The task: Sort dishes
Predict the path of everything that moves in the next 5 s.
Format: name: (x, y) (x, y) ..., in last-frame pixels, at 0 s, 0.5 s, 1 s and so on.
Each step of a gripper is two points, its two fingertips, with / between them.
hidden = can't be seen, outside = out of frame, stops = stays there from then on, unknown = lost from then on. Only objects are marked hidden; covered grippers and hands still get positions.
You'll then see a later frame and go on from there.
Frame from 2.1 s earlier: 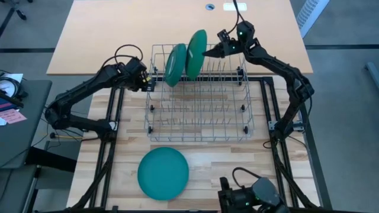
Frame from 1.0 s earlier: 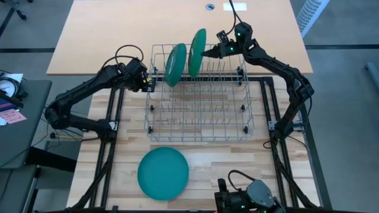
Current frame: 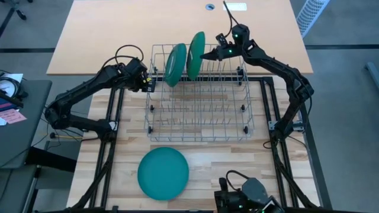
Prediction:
green plate: (195, 56) (195, 59) (195, 64) (198, 64) stops
robot's left gripper: (142, 86)/(148, 87) (143, 86)/(148, 87) (143, 86)/(148, 87) (143, 86)/(148, 87) (144, 87)/(149, 88) (149, 95)/(153, 96) (151, 112)/(152, 114) (142, 157)/(144, 159) (136, 156)/(143, 161) (138, 160)/(147, 163) (138, 158)/(143, 160)
robot's right gripper: (200, 57)/(200, 57) (199, 61)/(199, 61) (200, 60)/(201, 60) (202, 54)/(205, 56) (208, 52)/(211, 53) (219, 68)/(223, 66) (222, 93)/(226, 90) (224, 96)/(228, 92) (225, 99)/(229, 95) (228, 110)/(233, 106) (228, 109)/(233, 105)

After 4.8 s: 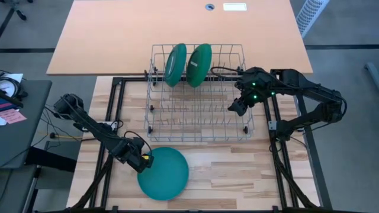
robot's left gripper: (137, 158)/(145, 161) (140, 160)/(143, 161) (139, 158)/(140, 159) (138, 157)/(138, 158) (138, 158)/(138, 158) (139, 152)/(139, 152) (139, 155)/(140, 156) (139, 156)/(140, 156) (136, 155)/(141, 158) stops
robot's right gripper: (228, 110)/(233, 106) (228, 108)/(233, 104) (227, 105)/(231, 101) (225, 104)/(230, 100) (221, 102)/(226, 98) (221, 105)/(225, 101) (221, 110)/(225, 105) (221, 106)/(225, 101) (221, 106)/(225, 102) (221, 106)/(225, 102) (220, 110)/(224, 107)

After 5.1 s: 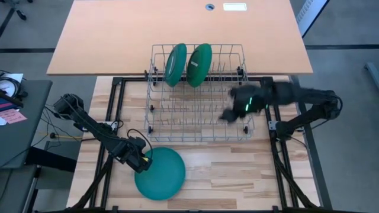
teal plate: (160, 173) (162, 173) (165, 173) (166, 172) (166, 171) (166, 171) (167, 171) (167, 170) (167, 171) (170, 174) (172, 178)
robot's left gripper: (140, 158)/(141, 159) (141, 161)/(141, 161) (143, 162)/(143, 162) (144, 162)/(144, 162) (145, 159)/(145, 159) (146, 158)/(146, 158) (146, 159)/(146, 159) (146, 159)/(146, 159) (146, 159)/(146, 159) (147, 164)/(148, 164) (144, 160)/(146, 162)
robot's right gripper: (218, 122)/(223, 119) (206, 166)/(213, 163) (195, 162)/(202, 158) (187, 174)/(195, 170) (187, 172)/(194, 170) (189, 169)/(194, 168) (187, 171)/(193, 170) (192, 171)/(192, 171) (192, 171)/(193, 171) (195, 170)/(195, 170) (196, 169)/(196, 169)

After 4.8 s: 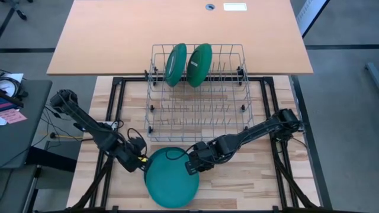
teal plate: (172, 179) (172, 177) (171, 176) (171, 176) (170, 179) (179, 126) (178, 76) (144, 88) (133, 99) (120, 78) (137, 14)
robot's left gripper: (146, 162)/(148, 163) (145, 157)/(149, 160) (149, 160)/(153, 163) (153, 162)/(153, 162) (151, 161)/(151, 161) (153, 130)/(153, 130) (161, 60)/(161, 60) (168, 51)/(168, 51) (170, 62)/(170, 62) (157, 44)/(157, 44) (137, 4)/(137, 4)
robot's right gripper: (197, 170)/(197, 170) (196, 167)/(196, 167) (195, 167)/(195, 167) (195, 167)/(195, 167) (188, 162)/(196, 159) (218, 107)/(221, 102) (245, 101)/(251, 93) (242, 104)/(249, 96) (239, 106)/(244, 96) (237, 104)/(243, 94) (230, 102)/(237, 93)

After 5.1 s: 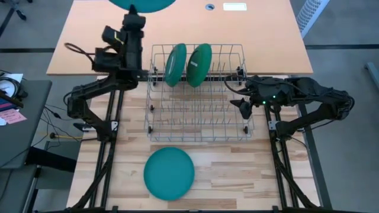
teal plate: (142, 0) (149, 0) (152, 8) (164, 16) (193, 14) (195, 24) (178, 55) (193, 68) (238, 60) (231, 69) (228, 58)
robot's left gripper: (131, 5)/(131, 5) (123, 12)/(123, 12) (121, 21)/(121, 21) (120, 27)/(120, 27) (158, 22)/(158, 22) (198, 14)/(198, 14) (202, 37)/(202, 37) (207, 27)/(207, 27) (210, 20)/(210, 20) (206, 39)/(206, 39) (203, 40)/(203, 40)
robot's right gripper: (230, 102)/(236, 93) (229, 103)/(235, 93) (229, 104)/(235, 94) (239, 108)/(244, 98) (262, 81)/(268, 72) (287, 53)/(290, 46) (277, 60)/(282, 52) (276, 62)/(280, 54) (276, 61)/(281, 53) (280, 54)/(287, 48) (279, 54)/(287, 48)

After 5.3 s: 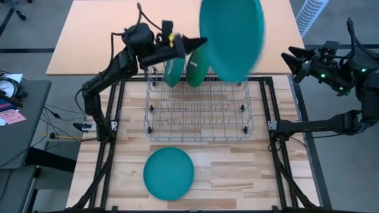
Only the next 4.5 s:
teal plate: (232, 33) (221, 18) (214, 6) (215, 2) (215, 11) (218, 14) (220, 20) (221, 25) (221, 25) (219, 21)
robot's left gripper: (206, 37)/(206, 37) (200, 17)/(200, 17) (197, 12)/(197, 12) (174, 7)/(174, 7) (173, 18)/(173, 18) (176, 20)/(176, 20) (182, 28)/(182, 28) (180, 27)/(180, 27) (178, 26)/(178, 26) (177, 24)/(177, 24)
robot's right gripper: (279, 54)/(286, 48) (277, 58)/(284, 53) (281, 51)/(284, 47) (266, 40)/(267, 33) (253, 32)/(263, 19) (248, 30)/(261, 17) (252, 26)/(257, 22) (252, 31)/(257, 27) (254, 31)/(262, 25) (256, 30)/(261, 26)

